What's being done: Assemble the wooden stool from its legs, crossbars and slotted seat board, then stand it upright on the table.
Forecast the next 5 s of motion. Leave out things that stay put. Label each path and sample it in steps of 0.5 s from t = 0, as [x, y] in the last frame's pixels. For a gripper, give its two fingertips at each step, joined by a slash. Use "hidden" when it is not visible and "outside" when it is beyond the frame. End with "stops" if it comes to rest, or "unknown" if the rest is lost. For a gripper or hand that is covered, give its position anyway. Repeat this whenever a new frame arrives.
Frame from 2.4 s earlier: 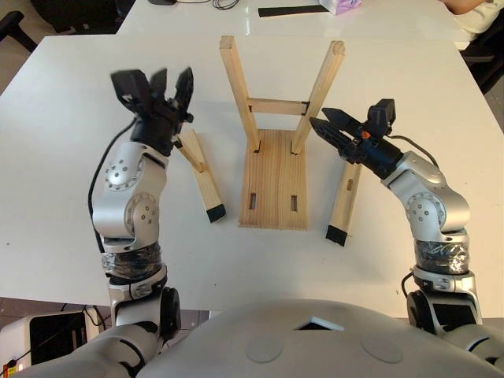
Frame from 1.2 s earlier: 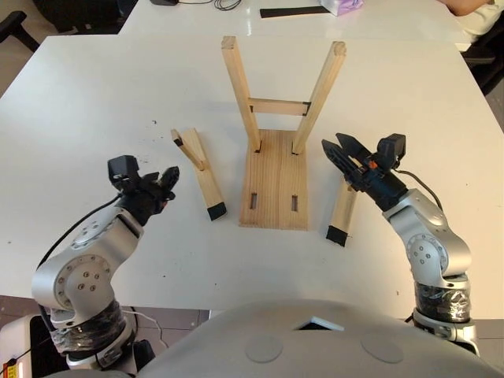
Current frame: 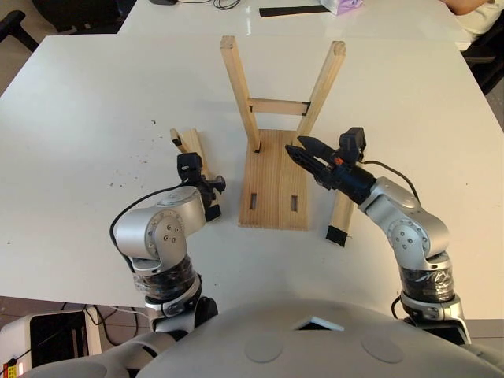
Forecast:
wooden leg with crossbar: [198, 170] [196, 168] [149, 72] hidden hidden hidden [275, 40] [272, 49] [272, 57] [276, 55] [331, 130]
left gripper: [200, 194]/[220, 190] [189, 199]/[208, 199] [134, 88]/[163, 95] outside outside outside [254, 75]/[274, 110] [252, 83]/[272, 117] [254, 91]/[272, 124] [257, 88]/[272, 118] [174, 131]/[198, 140]
right gripper: [297, 137]/[285, 146] [303, 131]/[290, 138] outside outside outside outside [327, 10]/[320, 20] [331, 8]/[323, 16] [332, 9]/[324, 17] [329, 9]/[320, 21] [341, 101]/[341, 126]

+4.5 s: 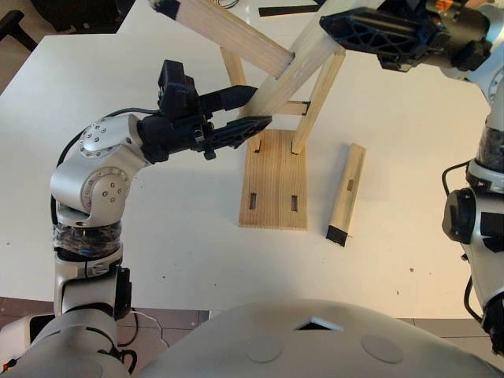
wooden seat board with two attached legs: [277, 140] [277, 140] [277, 140] [277, 140] [277, 134] [266, 134] [267, 132] stops
wooden leg with crossbar: [276, 55] [331, 130] [325, 157] [324, 165] [319, 158] [299, 169] [305, 164] [310, 158] [313, 154] stops
slotted wooden leg with black tip: [346, 195] [346, 195] [346, 195] [346, 195] [346, 195] [346, 195] [346, 195] [346, 195] [346, 192] [344, 186] [342, 180]
left gripper: [257, 88]/[272, 118] [174, 131]/[198, 140] [100, 142]/[121, 130] [87, 157]/[106, 143] [90, 163]/[109, 148] [110, 162]/[129, 148] [108, 174]/[127, 159] [106, 185]/[125, 170] [106, 192]/[125, 177] [110, 192]/[128, 176] [114, 191]/[130, 176]
right gripper: [329, 9]/[320, 21] [341, 101]/[341, 126] [333, 132]/[335, 158] [332, 143]/[335, 168] [326, 134]/[328, 158] [302, 150]/[303, 176] [311, 170]/[312, 196] [320, 189]/[320, 216] [330, 199]/[328, 224] [341, 194]/[335, 215] [353, 190]/[341, 206]

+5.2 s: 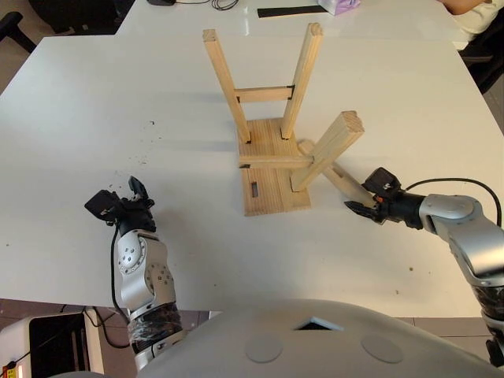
slotted wooden leg with black tip: [341, 178] [349, 159] hidden [340, 11] [332, 15] [326, 21] [317, 30] [293, 40] [258, 34] [187, 9] [194, 75]
left gripper: [115, 191]/[131, 176] [98, 195]/[114, 176] outside outside outside outside outside [237, 0]/[256, 0] [232, 0]/[254, 0] outside outside
right gripper: [358, 188]/[344, 202] [368, 170]/[356, 179] outside [339, 0]/[328, 0] [334, 10]/[324, 18] [333, 14]/[325, 40] [335, 20]/[329, 61] [326, 44]/[324, 84] [334, 34]/[328, 66] [358, 0]/[339, 16] [376, 0]/[359, 9]

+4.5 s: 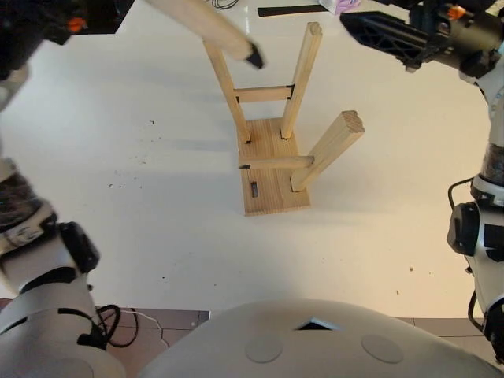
wooden seat board with two attached legs: [269, 128] [269, 128] [269, 128] [269, 128] [264, 131] [260, 133] [255, 134] [248, 134] [242, 131] stops
wooden leg with crossbar: [313, 154] [313, 154] [313, 154] [313, 154] [303, 159] [300, 161] [298, 162] [298, 155] [298, 143] [299, 139] [299, 139]
slotted wooden leg with black tip: [187, 9] [194, 75] [201, 140] [208, 159] [203, 158] [203, 160] [206, 164] [211, 167] [218, 166] [224, 163] [223, 164]
left gripper: outside outside [214, 124]/[226, 143] [222, 132]/[233, 152] [221, 135]/[228, 158] [224, 140]/[229, 163] [228, 145]/[233, 170] [232, 147]/[239, 171] [236, 144]/[248, 164] [241, 140]/[254, 159] [240, 141]/[254, 160]
right gripper: [358, 0]/[339, 16] [376, 0]/[359, 9] [394, 0]/[379, 1] [394, 0]/[380, 0] [395, 0]/[379, 0] [386, 1]/[369, 10] [374, 1]/[357, 22] [366, 2]/[349, 29] outside [256, 139]/[254, 141] [257, 130]/[254, 132]

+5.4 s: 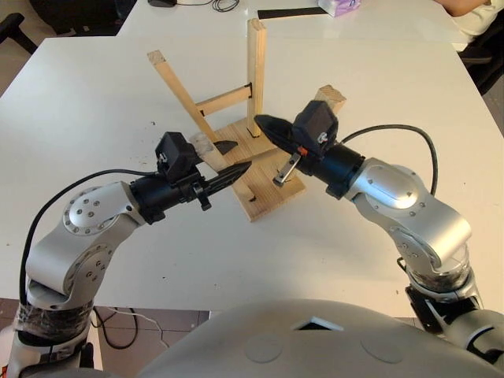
wooden leg with crossbar: [298, 139] [296, 141] [297, 141] [299, 142] [298, 144] [296, 147] [295, 149] [292, 151] [276, 155] [261, 158] [260, 159]
slotted wooden leg with black tip: [222, 165] [220, 168] [221, 168] [224, 163] [222, 162] [219, 163] [218, 163] [213, 164] [197, 152] [181, 140] [179, 142]
left gripper: [238, 143]/[252, 162] [236, 146]/[250, 165] [238, 146]/[252, 164] [243, 142]/[255, 163] [242, 143]/[252, 165] [240, 145]/[249, 167] [239, 146]/[247, 168] [235, 146]/[243, 169] [171, 93]/[187, 112] [107, 40]/[131, 56] outside
right gripper: [257, 116]/[254, 118] [260, 120]/[257, 122] [257, 152]/[255, 154] [305, 79]/[302, 82] [364, 86]/[360, 89] [375, 95]/[372, 96] [358, 102]/[354, 103] [320, 123]/[317, 126] [352, 77]/[348, 80] [383, 31]/[380, 34] [286, 23]/[283, 26]

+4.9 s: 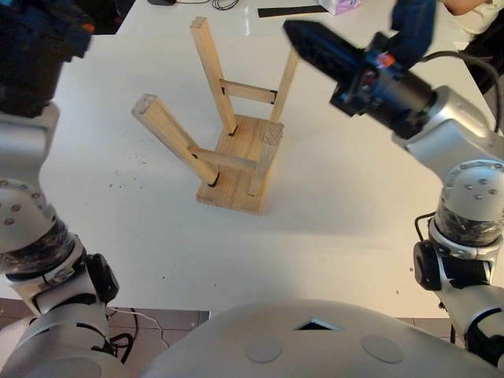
wooden seat board with two attached legs: [243, 126] [252, 130] [259, 132] [257, 132] [259, 132] [259, 132] [258, 131] [258, 131] [254, 136] [265, 135] [265, 135]
wooden leg with crossbar: [254, 159] [282, 160] [298, 159] [295, 159] [298, 160] [298, 160] [296, 160] [296, 160] [278, 176] [214, 172] [214, 172]
slotted wooden leg with black tip: [174, 139] [198, 153] [213, 159] [210, 160] [213, 161] [213, 161] [212, 161] [212, 161] [189, 158] [173, 126] [173, 126]
left gripper: outside [193, 93]/[198, 93] [142, 44]/[146, 43] outside [214, 49]/[219, 49] [209, 7]/[215, 6] outside [173, 184]/[176, 185] [227, 188]/[229, 191] [200, 172]/[202, 176] [217, 194]/[219, 197]
right gripper: [287, 20]/[283, 24] [285, 33]/[282, 37] [307, 14]/[304, 17] outside [280, 71]/[277, 76] [285, 39]/[282, 42] outside [326, 97]/[324, 99] [295, 164]/[295, 168] [253, 199]/[252, 202] [317, 123]/[316, 126]

